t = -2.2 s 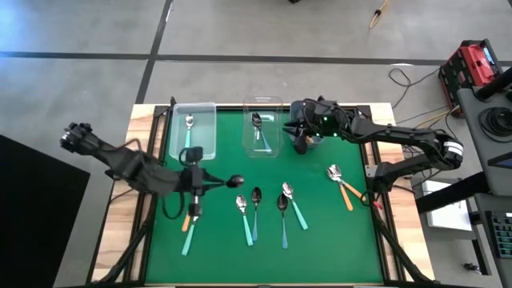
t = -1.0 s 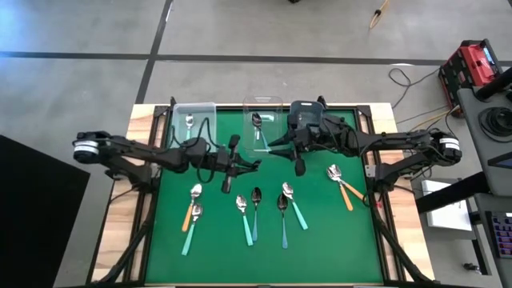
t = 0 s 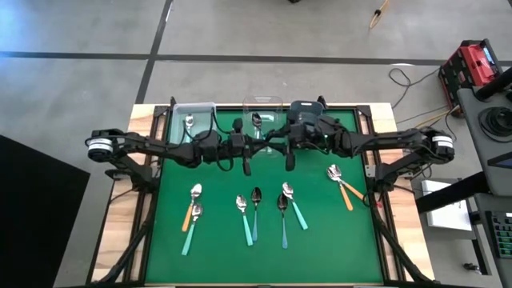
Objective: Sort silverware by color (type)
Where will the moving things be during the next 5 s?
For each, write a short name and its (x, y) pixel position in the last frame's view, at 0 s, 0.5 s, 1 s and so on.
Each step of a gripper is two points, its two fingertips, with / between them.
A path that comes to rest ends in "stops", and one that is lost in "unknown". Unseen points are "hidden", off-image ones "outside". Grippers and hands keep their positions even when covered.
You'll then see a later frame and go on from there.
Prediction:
blue-handled spoon: (266, 143) (266, 143) (264, 134) (255, 117) (249, 109) (249, 110) (254, 121) (260, 127) (260, 129) stops
robot's left gripper: (270, 142)/(270, 142) (269, 141)/(270, 143) (260, 134)/(263, 145) (228, 122)/(233, 133) (212, 121)/(217, 132) stops
robot's right gripper: (263, 142)/(263, 136) (261, 139)/(261, 139) (260, 130)/(260, 130) (248, 114)/(248, 114) (240, 104)/(240, 104) (242, 107)/(242, 107) (249, 117)/(249, 117) (257, 120)/(258, 120) (258, 121)/(258, 121) (258, 126)/(258, 126) (258, 126)/(258, 126)

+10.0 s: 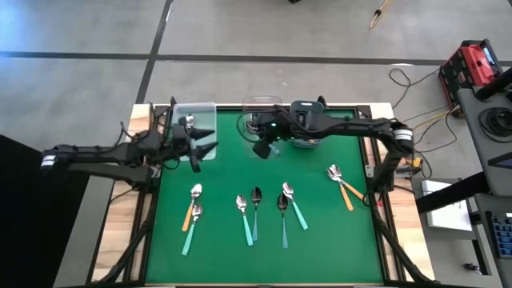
robot's left gripper: (216, 133)/(219, 142) (235, 150)/(237, 160) (247, 158)/(250, 169) (250, 156)/(253, 168) (247, 144)/(251, 156) stops
robot's right gripper: (256, 132)/(256, 131) (276, 138)/(276, 137) (291, 150)/(292, 149) (316, 166)/(316, 165) (341, 179)/(342, 178) (348, 184)/(349, 183) (344, 186)/(349, 180) (349, 188)/(353, 182) (348, 188)/(350, 185) (348, 187)/(349, 185) (343, 184)/(344, 182)

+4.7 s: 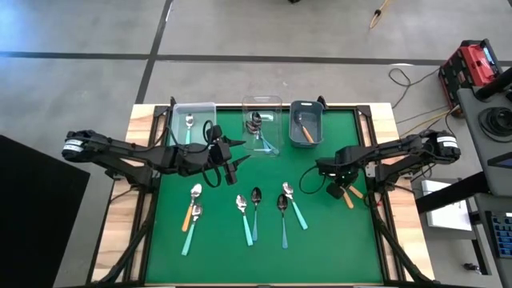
orange-handled spoon: (345, 182) (337, 177) (319, 164) (304, 145) (298, 126) (279, 111) (266, 107) (261, 105) (263, 102) (265, 102) (272, 104)
robot's left gripper: (246, 142)/(250, 154) (246, 143)/(250, 154) (245, 140)/(249, 152) (235, 124)/(241, 135) (232, 124)/(238, 135) (225, 124)/(230, 135) (225, 127)/(230, 138) (211, 128)/(216, 140) (197, 122)/(204, 134) stops
robot's right gripper: (345, 185)/(346, 184) (337, 182)/(338, 181) (314, 171)/(315, 169) (289, 154)/(290, 153) (285, 131)/(286, 129) (272, 117)/(273, 116) (261, 112)/(262, 111) (258, 110)/(259, 108) (260, 105)/(262, 103) (264, 105)/(265, 104) (270, 107)/(271, 106)

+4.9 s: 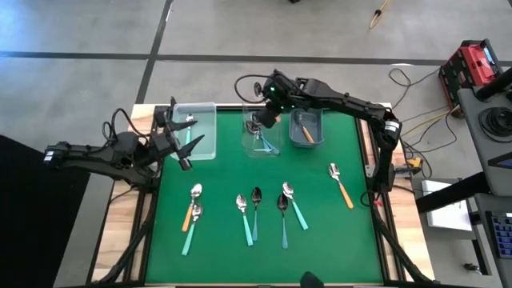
orange-handled spoon: (268, 104) (286, 104) (300, 110) (302, 113) (298, 114) (301, 115) (303, 116) (305, 123) stops
robot's right gripper: (268, 107)/(269, 105) (287, 105)/(288, 104) (303, 112)/(304, 110) (305, 118)/(307, 117) (302, 119)/(303, 119) stops

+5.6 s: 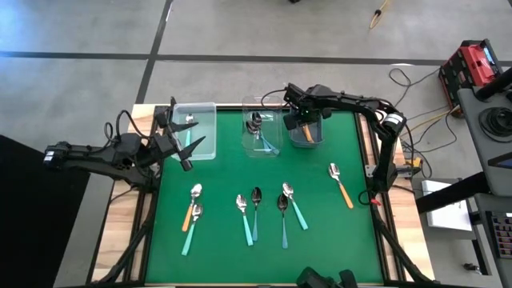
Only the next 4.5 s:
robot's left gripper: (199, 124)/(205, 135) (199, 124)/(205, 135) (199, 124)/(205, 135) (199, 124)/(205, 135) (199, 124)/(205, 135) (199, 124)/(205, 135) (199, 124)/(205, 135) (200, 124)/(205, 135) (213, 135)/(218, 145) (231, 152)/(235, 159)
robot's right gripper: (303, 123)/(304, 123) (303, 124)/(304, 124) (306, 128)/(307, 128) (305, 128)/(306, 127) (304, 127)/(306, 127) (303, 127)/(305, 126) (301, 127)/(306, 125) (294, 115)/(298, 112) (286, 122)/(288, 118) (286, 126)/(289, 123)

